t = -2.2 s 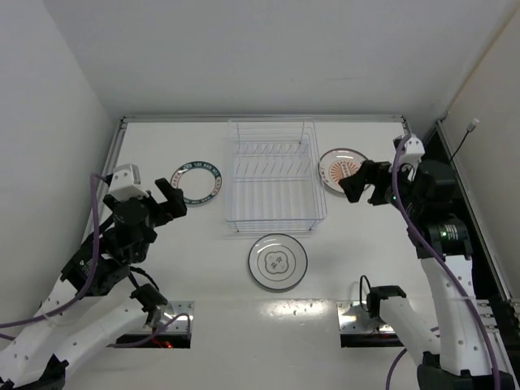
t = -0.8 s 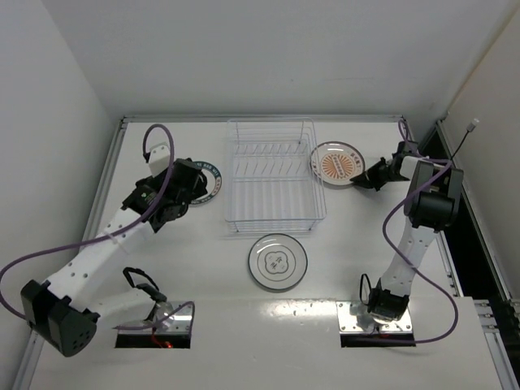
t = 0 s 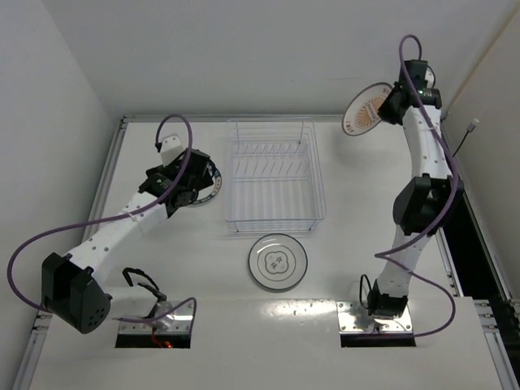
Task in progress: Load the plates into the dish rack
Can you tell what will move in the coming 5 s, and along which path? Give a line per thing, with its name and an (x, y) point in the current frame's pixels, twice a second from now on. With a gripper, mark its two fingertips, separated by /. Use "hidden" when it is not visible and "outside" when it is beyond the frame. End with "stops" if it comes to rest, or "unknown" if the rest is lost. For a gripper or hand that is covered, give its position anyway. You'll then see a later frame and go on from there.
orange sunburst plate: (368, 109) (329, 126) (330, 123) (319, 132) (319, 133) (319, 134) (315, 138) (305, 143) (302, 146) stops
robot's left gripper: (171, 189)/(199, 177) (169, 192)/(197, 180) (169, 192)/(197, 180) (169, 192)/(197, 180) (167, 191)/(196, 180) (166, 191)/(194, 180) (165, 191)/(194, 181) (157, 192)/(185, 180) (148, 208)/(171, 192) (154, 199)/(170, 179) (182, 178)/(186, 171)
robot's right gripper: (381, 116)/(382, 116) (346, 130)/(346, 130) (353, 117)/(353, 117) (334, 133)/(334, 133) (329, 130)/(330, 130) (332, 128)/(332, 128) (331, 132)/(332, 132) (320, 137)/(330, 136) (337, 123)/(351, 123) (337, 133)/(351, 133) (342, 139)/(356, 139)

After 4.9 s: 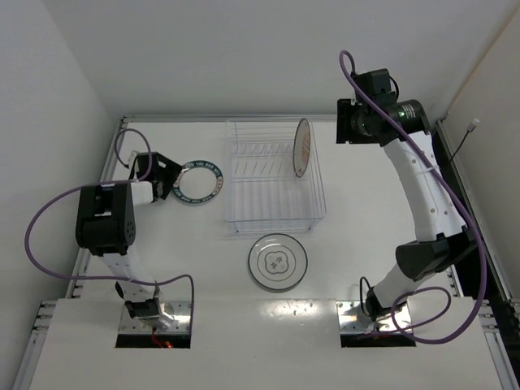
green-rimmed plate: (197, 182) (209, 169) (179, 143) (182, 111) (245, 120) (271, 132) (300, 112) (308, 116) (302, 136) (298, 145) (294, 149)
robot's left gripper: (175, 186)/(184, 170) (187, 177)/(187, 177) (161, 149)/(161, 149) (159, 115)/(159, 115) (215, 121)/(215, 121) (240, 126)/(240, 126) (207, 144)/(224, 126) (203, 156)/(222, 138) (202, 161)/(222, 143) stops
robot's right gripper: (341, 137)/(355, 137) (343, 143)/(356, 143) (337, 147)/(351, 147) (315, 147)/(327, 149) (284, 124)/(287, 134) (276, 129)/(276, 130) (314, 102)/(314, 103) (323, 107)/(324, 107) (306, 124)/(306, 124) (303, 132)/(304, 132) (291, 138)/(305, 136)

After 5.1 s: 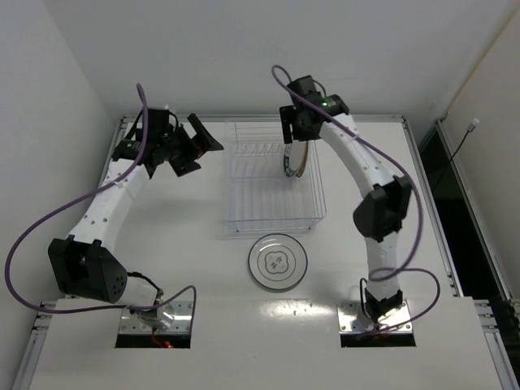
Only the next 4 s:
white plate with thin dark outlines: (278, 262) (278, 262) (278, 262) (277, 262) (277, 263) (288, 244) (302, 165) (302, 128) (290, 142)
robot's left gripper: (202, 164)/(222, 147) (192, 163)/(214, 145) (178, 193)/(202, 179) (172, 203)/(199, 190) (169, 205)/(195, 191) (167, 203)/(194, 189) (173, 197)/(200, 182) (173, 196)/(200, 182) (170, 201)/(198, 188)
robot's right gripper: (291, 139)/(313, 137) (324, 190)/(347, 202) (315, 248)/(330, 264) (301, 251)/(310, 265) (296, 267)/(296, 267) (312, 255)/(312, 255) (327, 129)/(327, 129) (316, 119)/(316, 119) (298, 138)/(298, 138)

